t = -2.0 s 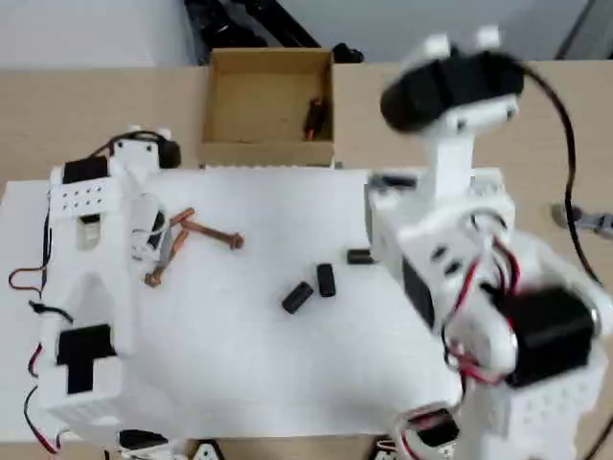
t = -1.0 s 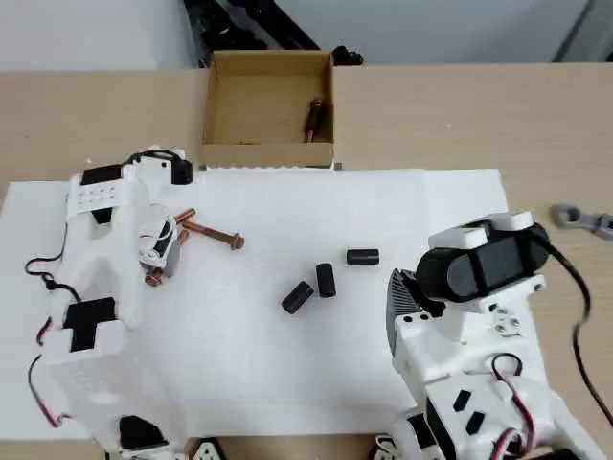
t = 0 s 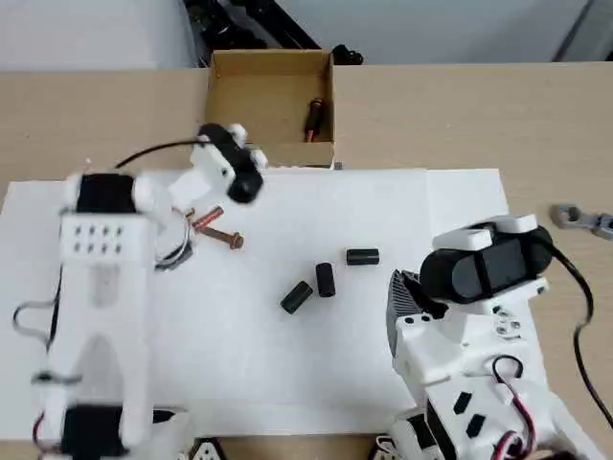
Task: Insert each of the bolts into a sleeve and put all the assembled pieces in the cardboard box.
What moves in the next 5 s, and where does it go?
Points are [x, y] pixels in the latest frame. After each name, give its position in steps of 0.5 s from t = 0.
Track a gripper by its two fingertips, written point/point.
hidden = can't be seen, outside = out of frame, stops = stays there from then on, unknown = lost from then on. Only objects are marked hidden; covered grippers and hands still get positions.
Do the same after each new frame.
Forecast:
copper bolt: [195, 227] [202, 284] [207, 294] [209, 284] [208, 281] [208, 278] [208, 277] [208, 277] [208, 277] [208, 277] [208, 283]
left gripper: [175, 236]/[189, 249] [183, 283]/[191, 299] [191, 290]/[196, 305] [188, 273]/[195, 289] [179, 258]/[188, 276] [169, 243]/[181, 263] [171, 247]/[188, 252] [178, 256]/[196, 244] [186, 264]/[200, 250] [186, 275]/[201, 262] [189, 273]/[205, 258]
right gripper: [396, 270]/[405, 270] [409, 256]/[419, 257] [426, 245]/[435, 246] [436, 242]/[445, 244] [440, 243]/[448, 244] stops

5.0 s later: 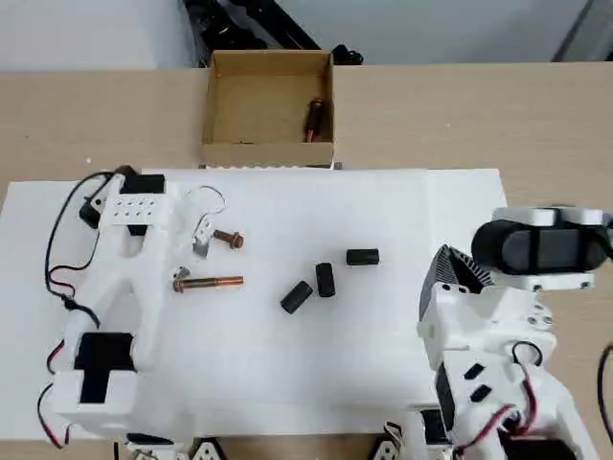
copper bolt: [208, 283] [208, 283] [208, 281] [207, 273] [200, 280] [189, 266] [167, 234] [140, 219] [114, 204] [119, 207] [125, 212]
copper bolt: [213, 233] [213, 233] [212, 234] [208, 238] [197, 250] stops
black sleeve: [363, 257] [363, 257] [363, 257] [360, 257] [351, 257] [350, 257] [350, 257] [350, 257] [350, 257] hidden [350, 257]
white paper sheet: [282, 286] [282, 286] [281, 286] [279, 288] [270, 294] stops
left gripper: [189, 273]/[205, 258] [180, 274]/[216, 234] [189, 294]/[218, 259] [194, 285]/[214, 265] [194, 285]/[205, 275] [182, 264]/[195, 259] [159, 223]/[177, 222] [131, 205]/[154, 204] [103, 186]/[131, 185] [109, 200]/[136, 200] [115, 207]/[141, 207]
right gripper: [443, 244]/[450, 245] [442, 246]/[448, 247] [439, 248]/[445, 250] [439, 248]/[445, 250] [439, 248]/[445, 250] [439, 248]/[445, 250] [421, 249]/[431, 250] [378, 250]/[393, 248] [335, 251]/[356, 247] [301, 255]/[345, 247] [291, 261]/[341, 255]

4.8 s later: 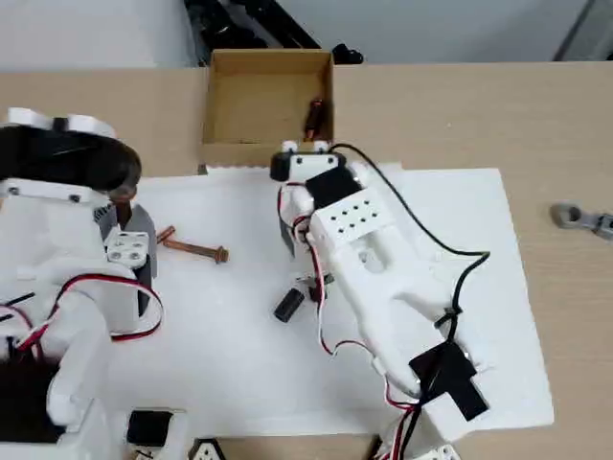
copper bolt: [123, 210] [129, 216] [129, 216] [129, 216] [129, 216] [126, 210] [121, 190] [117, 149] [189, 147] [258, 151] [284, 148]
black sleeve: [316, 285] [316, 285] [316, 285] [312, 286] [314, 285] hidden [320, 229] [328, 273] [311, 236] [301, 220] [299, 219]
black sleeve: [289, 305] [289, 305] [289, 305] [278, 300] stops
left gripper: [112, 205]/[139, 204] [119, 210]/[145, 211] [119, 210]/[145, 210] [119, 210]/[145, 210] [119, 210]/[145, 210] [116, 203]/[142, 203] [109, 181]/[137, 180] [103, 142]/[133, 136] [171, 140]/[209, 137] [240, 144]/[277, 142] [269, 141]/[303, 140]
right gripper: [294, 257]/[343, 251] [287, 267]/[337, 260] [284, 267]/[333, 263] [284, 277]/[324, 273] [299, 283]/[323, 275] [292, 267]/[314, 257] [299, 241]/[329, 230] [309, 275]/[340, 262] [292, 236]/[322, 221] [284, 226]/[310, 203] [284, 230]/[308, 202]

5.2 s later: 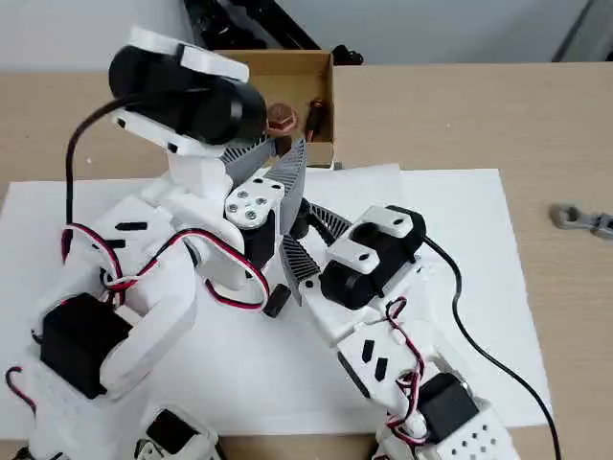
copper bolt: [284, 144] [283, 154] [290, 160] [294, 164] [296, 172] [298, 182] [301, 192] [300, 205] [295, 197] [297, 147] [294, 93]
black sleeve: [299, 219] [299, 219] [299, 219] [299, 219] hidden hidden hidden hidden [296, 200] [297, 150] [294, 92]
left gripper: [269, 137]/[304, 137] [270, 147]/[303, 149] [279, 152]/[310, 157] [284, 155]/[312, 161] [285, 162]/[315, 167] [287, 171]/[317, 174] [290, 178]/[319, 183] [286, 178]/[320, 188] [247, 167]/[284, 181] [176, 159]/[194, 163] [141, 181]/[156, 183]
right gripper: [284, 230]/[308, 202] [284, 230]/[308, 202] [284, 230]/[308, 202] [284, 230]/[308, 202] [285, 229]/[310, 202] [286, 227]/[312, 202] [286, 227]/[312, 202] [284, 228]/[310, 203] [281, 206]/[307, 185] [280, 148]/[309, 140] [280, 93]/[306, 88]

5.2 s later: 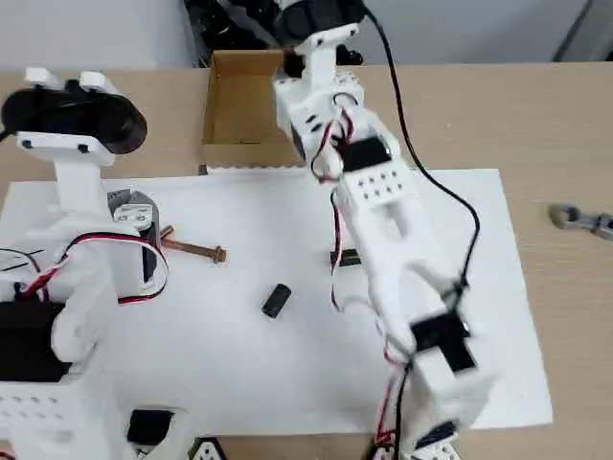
copper bolt: [293, 71] [301, 86] [298, 114] [300, 116] hidden hidden [301, 118] stops
black sleeve: [293, 69] [301, 84] [298, 114] [300, 117] hidden hidden [300, 120] stops
left gripper: [127, 190]/[141, 192] [127, 190]/[141, 192] [127, 190]/[141, 192] [129, 193]/[143, 196] [133, 213]/[148, 216] [120, 236]/[138, 242] [108, 259]/[128, 268] [108, 256]/[128, 269] [107, 254]/[127, 269] [109, 251]/[128, 269] [120, 248]/[133, 268]
right gripper: [280, 72]/[305, 67] [289, 86]/[312, 82] [285, 115]/[309, 109] [283, 111]/[312, 106] [294, 106]/[323, 102] [329, 160]/[355, 155] [365, 213]/[386, 208] [368, 233]/[385, 230] [372, 252]/[384, 252] [374, 268]/[383, 269] [374, 268]/[383, 269]

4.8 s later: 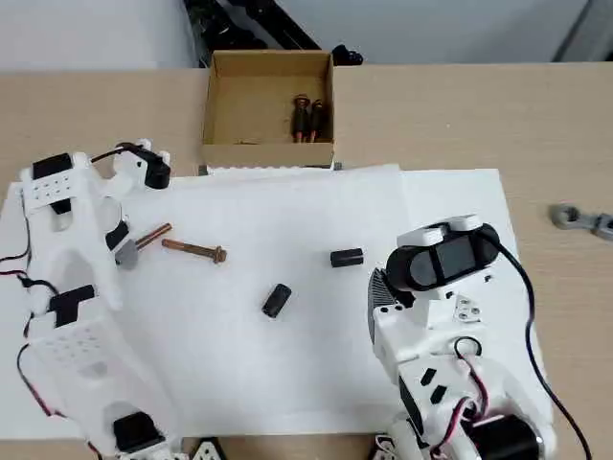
copper bolt: [143, 242] [145, 245] [140, 221] [131, 221] [159, 257] [177, 256] [179, 248] [181, 241] [182, 232] stops
copper bolt: [193, 249] [195, 250] [196, 250] [196, 250] [196, 250] [197, 246] [199, 239] [200, 232] [201, 225] stops
left gripper: [119, 248]/[133, 268] [123, 247]/[133, 268] [111, 217]/[122, 237] [101, 215]/[109, 235] [131, 245]/[136, 265] [152, 244]/[157, 264] [156, 238]/[160, 257] [159, 232]/[164, 250] [151, 215]/[161, 235] [139, 197]/[155, 213] [128, 211]/[154, 203]
right gripper: [374, 268]/[383, 269] [374, 268]/[383, 269] [374, 268]/[383, 269] [386, 265]/[394, 266] stops

